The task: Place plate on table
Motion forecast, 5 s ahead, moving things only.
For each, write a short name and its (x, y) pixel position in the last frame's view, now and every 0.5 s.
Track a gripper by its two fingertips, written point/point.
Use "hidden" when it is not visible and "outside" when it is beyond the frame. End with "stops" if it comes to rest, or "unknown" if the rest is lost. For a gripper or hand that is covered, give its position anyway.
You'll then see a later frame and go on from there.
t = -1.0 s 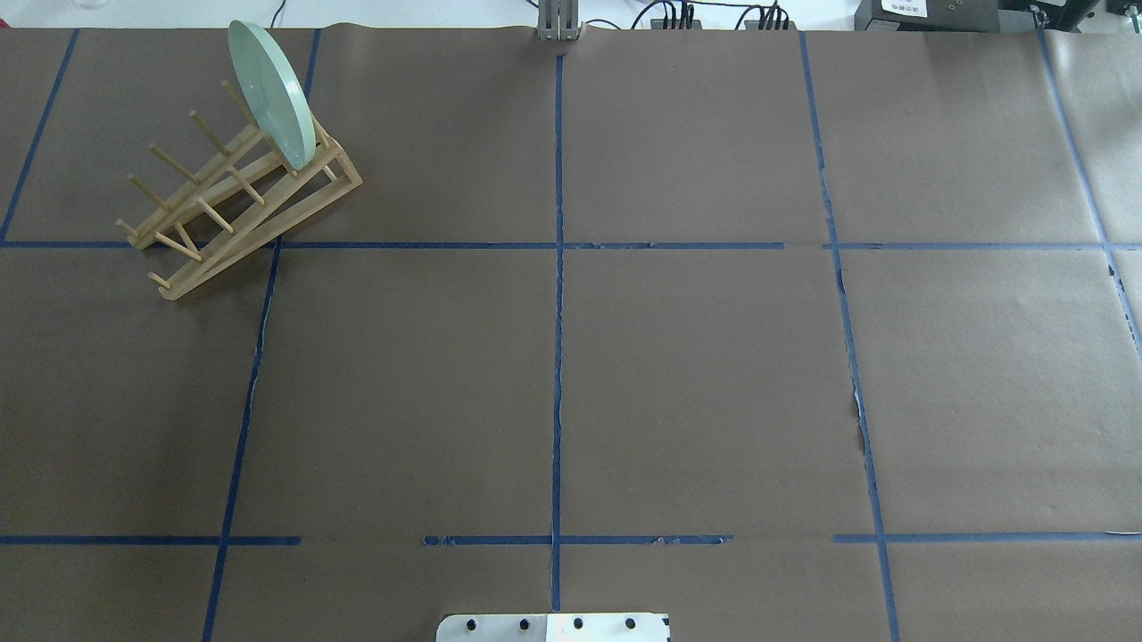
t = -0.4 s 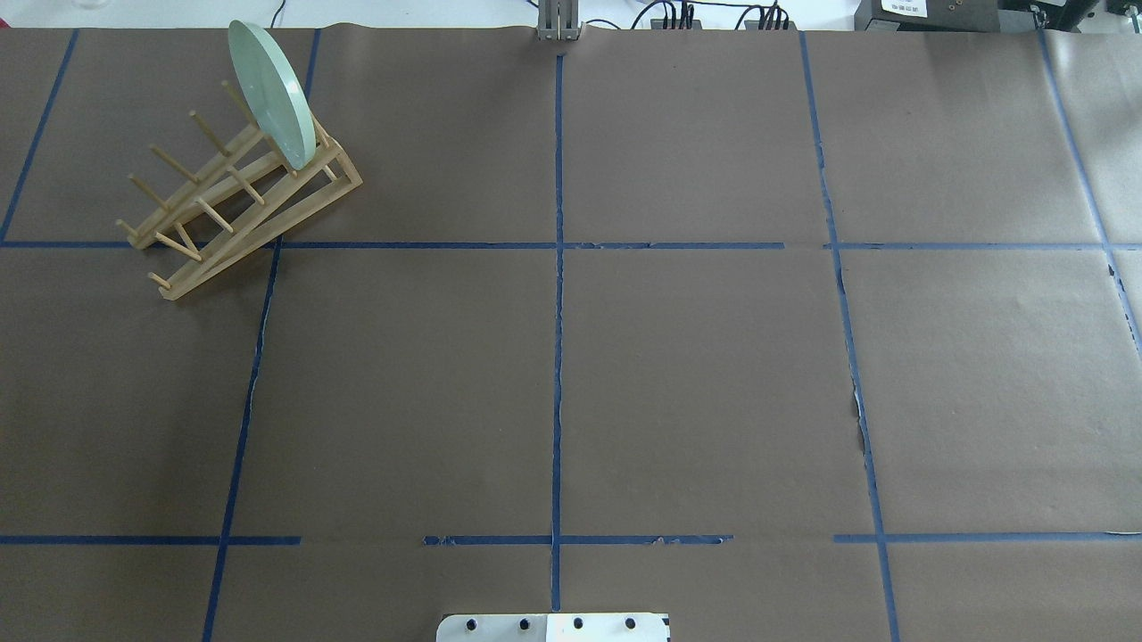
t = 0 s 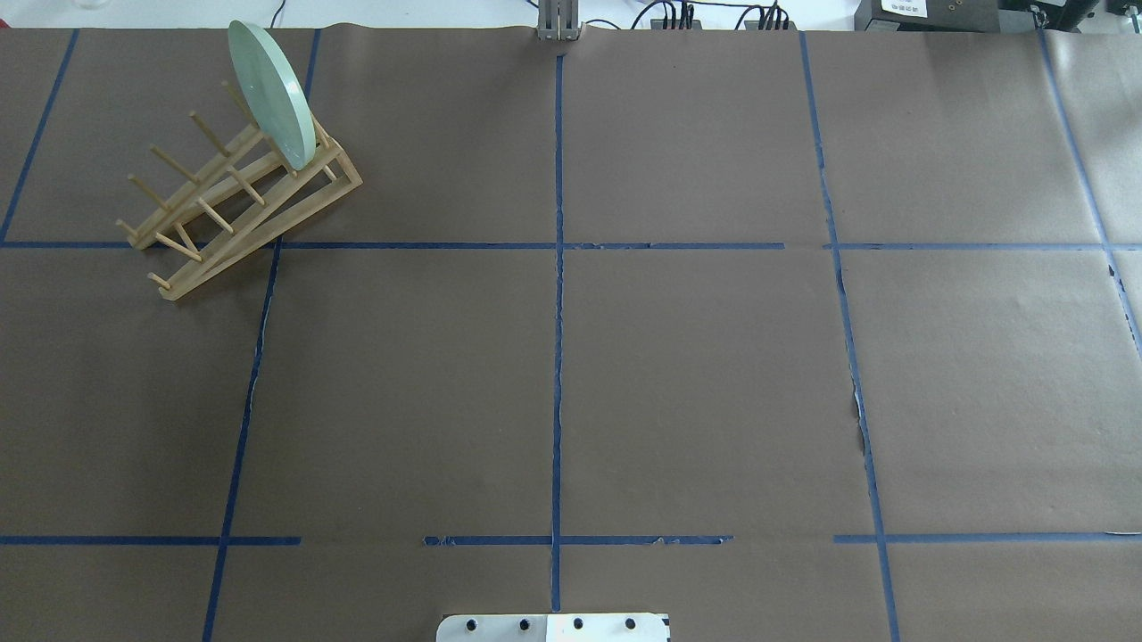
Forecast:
pale green plate: (271, 95) (271, 95) (271, 95) (271, 95) (271, 95) (271, 95) (264, 77) (251, 47) (246, 27) (289, 71) (349, 194)
black robot gripper: outside outside outside (145, 12)/(139, 0) (193, 28)/(193, 1) (240, 44)/(248, 10) outside outside outside outside (347, 128)/(361, 120)

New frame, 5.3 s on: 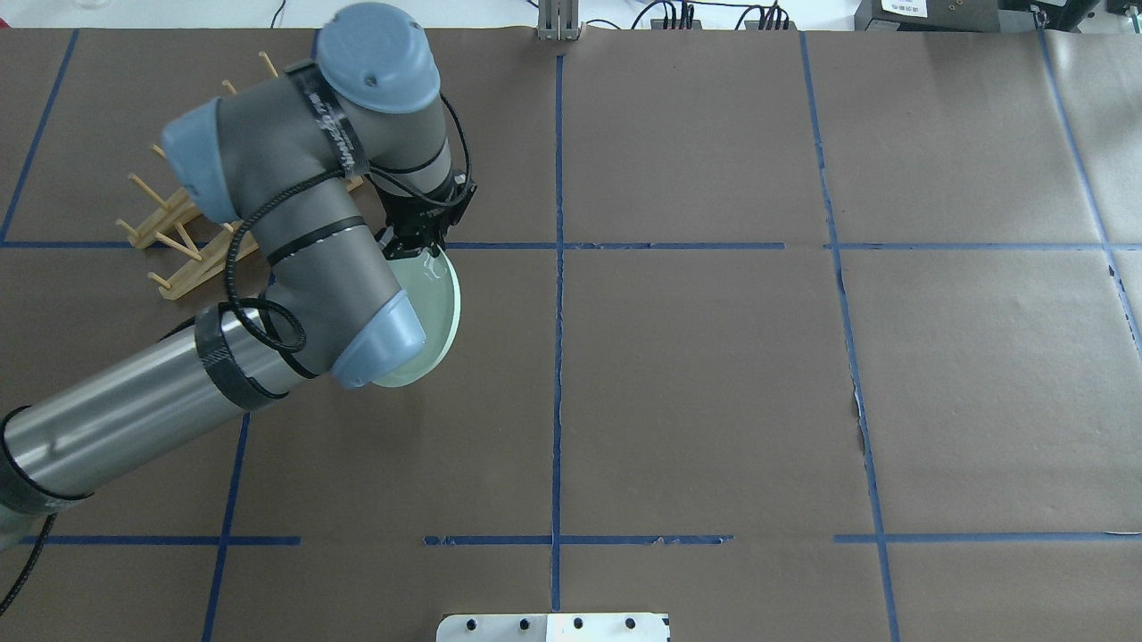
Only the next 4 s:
pale green plate: (396, 316) (379, 371) (377, 382) stops
black robot gripper: (426, 262)/(437, 255) (423, 321)/(433, 315) (413, 318)/(424, 309) (301, 182)/(314, 161) (196, 71)/(207, 46) outside outside outside outside

